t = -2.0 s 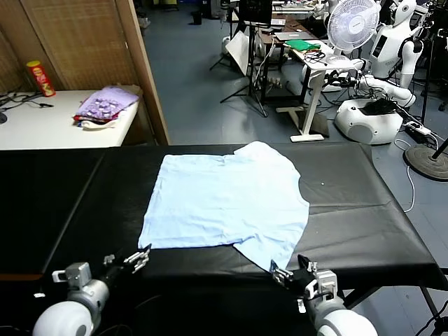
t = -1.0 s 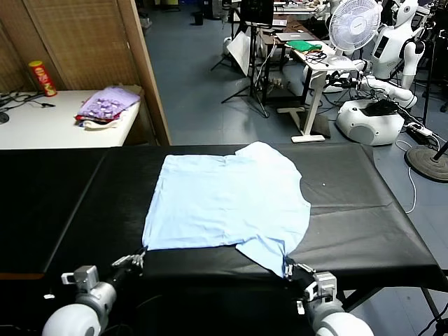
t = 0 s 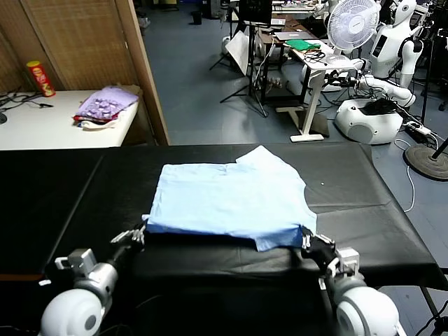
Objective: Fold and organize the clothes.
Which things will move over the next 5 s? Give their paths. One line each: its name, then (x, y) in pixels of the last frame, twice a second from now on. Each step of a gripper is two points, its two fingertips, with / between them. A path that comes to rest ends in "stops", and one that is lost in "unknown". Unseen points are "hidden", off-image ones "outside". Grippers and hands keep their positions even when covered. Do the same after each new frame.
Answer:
light blue T-shirt: (233, 199) (232, 195) (232, 194) (232, 193) (232, 193) (232, 194) (232, 197) (228, 210) (226, 219) stops
robot's left gripper: (147, 218)/(149, 218) (148, 215)/(150, 214) (149, 214)/(151, 214) (150, 211)/(155, 211) (137, 220)/(161, 219) (146, 230)/(161, 228) (151, 232)/(153, 232) (140, 243)/(143, 243) (128, 256)/(144, 259) (116, 242)/(144, 244) (135, 195)/(159, 195)
robot's right gripper: (299, 213)/(297, 214) (293, 203)/(291, 204) (288, 200)/(286, 201) (295, 199)/(280, 204) (314, 215)/(289, 222) (305, 223)/(297, 225) (307, 232)/(305, 232) (308, 251)/(306, 251) (314, 253)/(293, 259) (319, 203)/(292, 209) (298, 169)/(275, 174)

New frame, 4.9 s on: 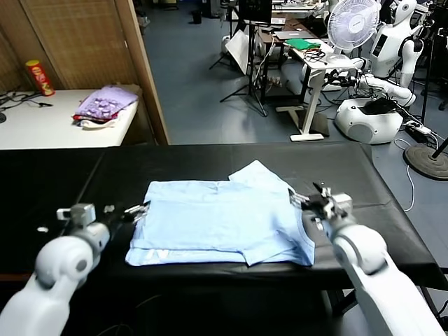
light blue T-shirt: (225, 220) (225, 220) (225, 220) (225, 220) (225, 220) (224, 220) (222, 225) (222, 230) stops
robot's left gripper: (130, 200)/(154, 200) (148, 186)/(170, 184) (152, 184)/(171, 181) (160, 183)/(164, 182) (162, 182)/(166, 181) (158, 178)/(162, 178) (151, 192)/(155, 192) (154, 203)/(158, 203) (151, 209)/(156, 209) (148, 215)/(152, 215) (140, 218)/(156, 220)
robot's right gripper: (302, 172)/(279, 177) (286, 167)/(265, 171) (277, 169)/(257, 172) (270, 171)/(258, 173) (269, 169)/(267, 169) (275, 165)/(273, 166) (284, 190)/(282, 190) (286, 200)/(284, 201) (284, 206)/(282, 206) (282, 212)/(280, 213) (291, 211)/(274, 216)

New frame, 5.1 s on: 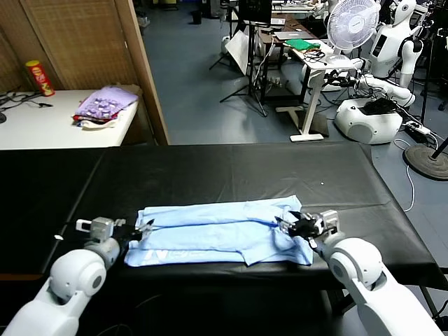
light blue T-shirt: (222, 232) (222, 232) (223, 232) (221, 231) (220, 228) (219, 228) (219, 228) (220, 228) (219, 227) (200, 226) (170, 224)
robot's left gripper: (136, 217)/(157, 221) (138, 212)/(162, 211) (146, 212)/(160, 211) (150, 203)/(152, 203) (134, 202)/(156, 201) (122, 218)/(147, 213) (128, 226)/(152, 221) (132, 228)/(154, 222) (144, 224)/(147, 224) (121, 219)/(123, 219) (89, 204)/(92, 205)
robot's right gripper: (296, 208)/(274, 214) (304, 196)/(281, 201) (298, 198)/(285, 200) (287, 195)/(285, 196) (301, 196)/(279, 200) (293, 194)/(269, 199) stops

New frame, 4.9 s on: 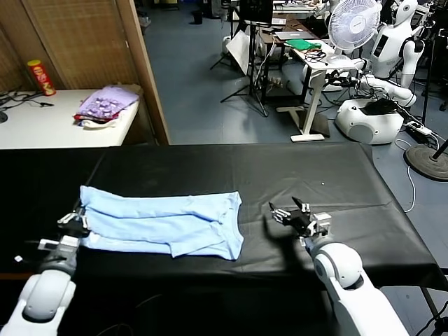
light blue T-shirt: (165, 224) (188, 223) (198, 223) (199, 224) (199, 225) (199, 225) (199, 225) (199, 225) (198, 225) (167, 216) (128, 205)
robot's left gripper: (85, 205)/(88, 206) (158, 206)/(160, 206) (217, 203)/(219, 203) (219, 204)/(229, 204) (197, 190)/(222, 190) (160, 204)/(186, 203) (157, 212)/(179, 206) (154, 219)/(171, 209) (164, 217)/(166, 216) (130, 207)/(132, 207) (79, 177)/(82, 178)
robot's right gripper: (292, 197)/(269, 202) (297, 202)/(274, 206) (295, 204)/(271, 208) (289, 204)/(266, 209) (262, 197)/(240, 204) (254, 202)/(233, 216) (270, 195)/(246, 205) (275, 195)/(250, 203) (279, 195)/(254, 203) (290, 201)/(264, 209) (287, 202)/(262, 210)

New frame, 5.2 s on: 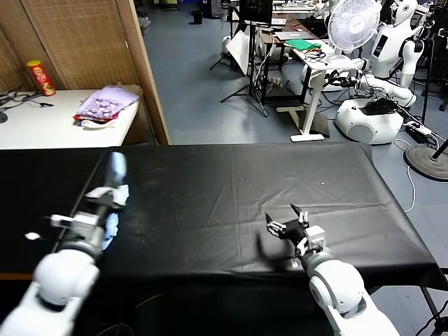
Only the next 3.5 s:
light blue T-shirt: (112, 201) (155, 220) (164, 223) (164, 223) (173, 219) (186, 213) stops
robot's left gripper: (109, 176)/(112, 177) (198, 202)/(211, 206) (186, 188)/(214, 198) (170, 196)/(198, 204) (165, 200)/(193, 207) (151, 208)/(179, 212) (133, 216)/(161, 216) (118, 239)/(147, 240)
robot's right gripper: (290, 204)/(264, 212) (277, 210)/(253, 218) (242, 209)/(220, 210) (219, 209)/(200, 205) (210, 199)/(208, 199) (229, 185)/(223, 189) (270, 190)/(248, 205) (293, 226)/(267, 234)

